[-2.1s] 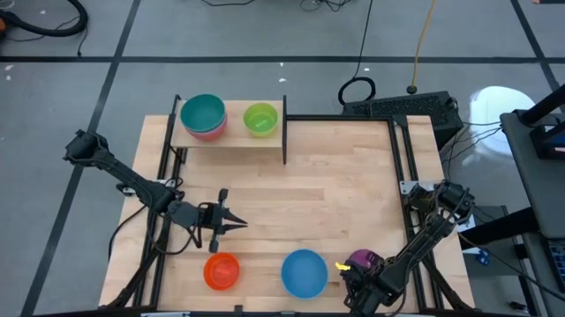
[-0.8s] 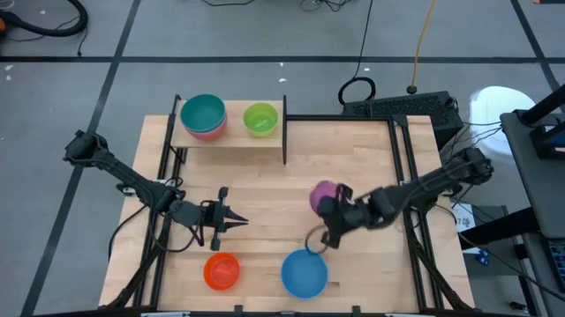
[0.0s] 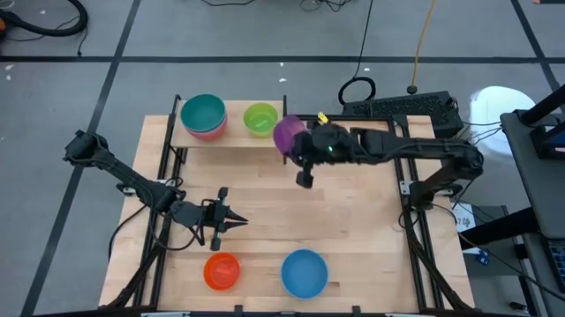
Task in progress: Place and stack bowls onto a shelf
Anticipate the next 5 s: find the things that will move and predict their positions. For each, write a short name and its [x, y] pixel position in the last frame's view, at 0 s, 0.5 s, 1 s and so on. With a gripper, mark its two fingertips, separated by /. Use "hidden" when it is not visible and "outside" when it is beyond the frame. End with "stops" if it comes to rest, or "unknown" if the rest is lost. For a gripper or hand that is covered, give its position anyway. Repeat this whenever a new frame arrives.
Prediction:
purple bowl: [290, 135] [275, 118] [263, 105] [264, 107] [264, 109] [264, 111] [262, 115] stops
robot's left gripper: [248, 221]/[248, 223] [248, 221]/[247, 223] [247, 221]/[247, 223] [247, 221]/[247, 223] [247, 221]/[247, 223] [247, 221]/[247, 223] [247, 221]/[247, 223] [245, 225]/[245, 227] [244, 223]/[244, 225] [249, 231]/[249, 234] [265, 258]/[262, 264]
robot's right gripper: [285, 153]/[285, 153] [265, 128]/[265, 128] [260, 122]/[260, 122] [262, 123]/[262, 123] [262, 124]/[262, 124] [263, 126]/[263, 123] [260, 128]/[260, 123] [256, 135]/[257, 128] [268, 184]/[269, 176] [279, 225]/[280, 218] [298, 237]/[300, 230]

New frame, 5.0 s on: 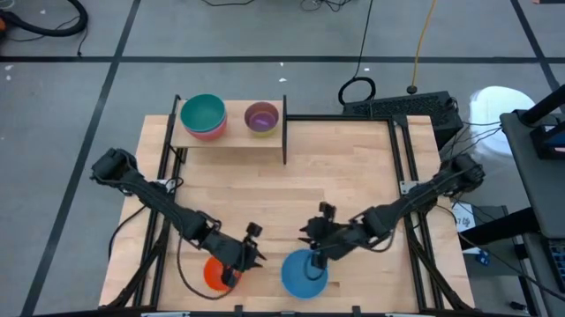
blue bowl: [305, 274] [303, 273] [297, 266] [287, 238] [264, 196] [241, 155] [223, 124] [212, 111] [201, 98] [201, 108] [201, 109]
robot's left gripper: [265, 258]/[262, 264] [287, 274]/[276, 282] [281, 271]/[279, 272] [275, 256]/[274, 256] [253, 225]/[252, 227] [237, 179]/[236, 181] [223, 143]/[223, 144] [206, 117]/[206, 117] [206, 119]/[206, 120] [203, 119]/[204, 124] [202, 119]/[204, 125]
robot's right gripper: [298, 237]/[300, 230] [311, 237]/[312, 230] [311, 229]/[313, 223] [312, 223]/[314, 216] [311, 220]/[314, 214] [306, 225]/[309, 219] stops

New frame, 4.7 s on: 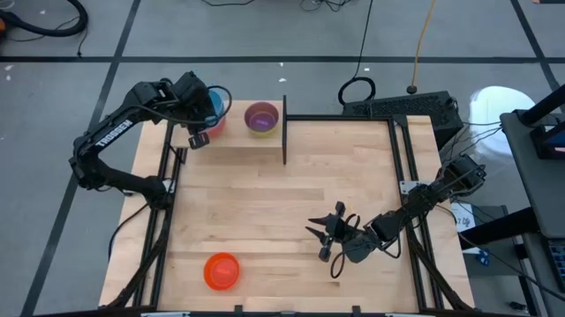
orange bowl: [222, 271] [222, 271] [222, 271] [222, 271] [222, 271] [222, 271] [222, 271] [224, 268] [228, 258] [235, 244] [252, 211]
robot's left gripper: [204, 120]/[206, 125] [196, 114]/[201, 122] [189, 138]/[191, 146] [214, 186]/[213, 193] [225, 219]/[223, 226] [231, 222]/[230, 229] [233, 221]/[231, 228] [233, 221]/[231, 228] [233, 220]/[232, 228] [233, 218]/[232, 225] [234, 204]/[235, 212]
robot's right gripper: [305, 227]/[308, 220] [305, 227]/[308, 220] [304, 226]/[307, 220] [293, 227]/[295, 221] [250, 256]/[251, 248] [234, 273]/[233, 265] [236, 281]/[234, 274] [240, 277]/[237, 271] [238, 272]/[238, 270] [241, 264]/[241, 264] [260, 239]/[260, 239]

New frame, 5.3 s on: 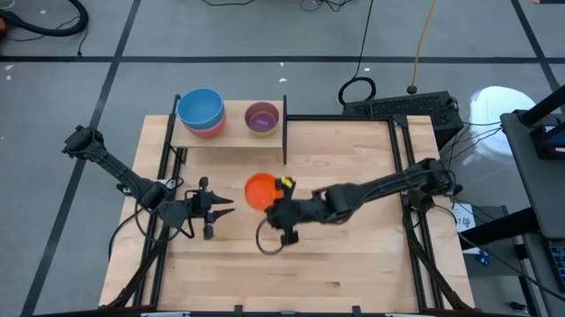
orange bowl: [263, 191] [264, 144] [263, 109] [261, 95] [262, 106] [262, 112] stops
robot's left gripper: [234, 202]/[235, 209] [233, 205]/[234, 212] [238, 211]/[239, 218] [245, 217]/[246, 224] [245, 217]/[246, 224] [245, 217]/[246, 224] [245, 217]/[246, 224] [246, 216]/[246, 224] [248, 211]/[249, 219] [251, 213]/[251, 214] [247, 194]/[247, 194]
robot's right gripper: [266, 211]/[266, 211] [263, 162]/[263, 162] [262, 125]/[262, 125] [261, 110]/[261, 110] [260, 120]/[260, 120] [261, 126]/[261, 126] [262, 128]/[262, 126] [254, 134]/[255, 129] [255, 174]/[255, 171] [291, 196]/[291, 196] [315, 206]/[315, 206]

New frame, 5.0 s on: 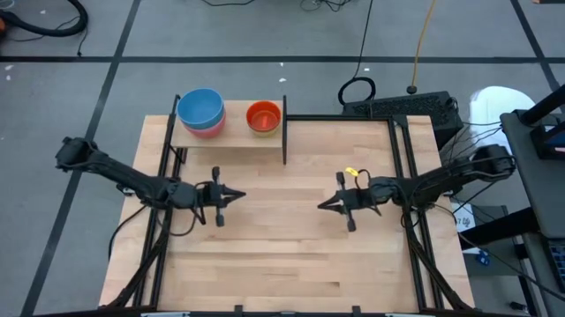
robot's left gripper: [247, 194]/[247, 194] [235, 200]/[235, 200] [236, 194]/[236, 194] [236, 193]/[236, 193] [236, 193]/[236, 193] [236, 193]/[236, 193] [234, 195]/[234, 195] [231, 189]/[231, 189] [227, 186]/[227, 186] [221, 186]/[221, 186] [223, 185]/[223, 188]
robot's right gripper: [315, 206]/[315, 206] [325, 206]/[325, 206] [335, 204]/[335, 204] [341, 201]/[341, 201] [351, 203]/[351, 203] [355, 199]/[355, 199] [354, 194]/[354, 194] stops

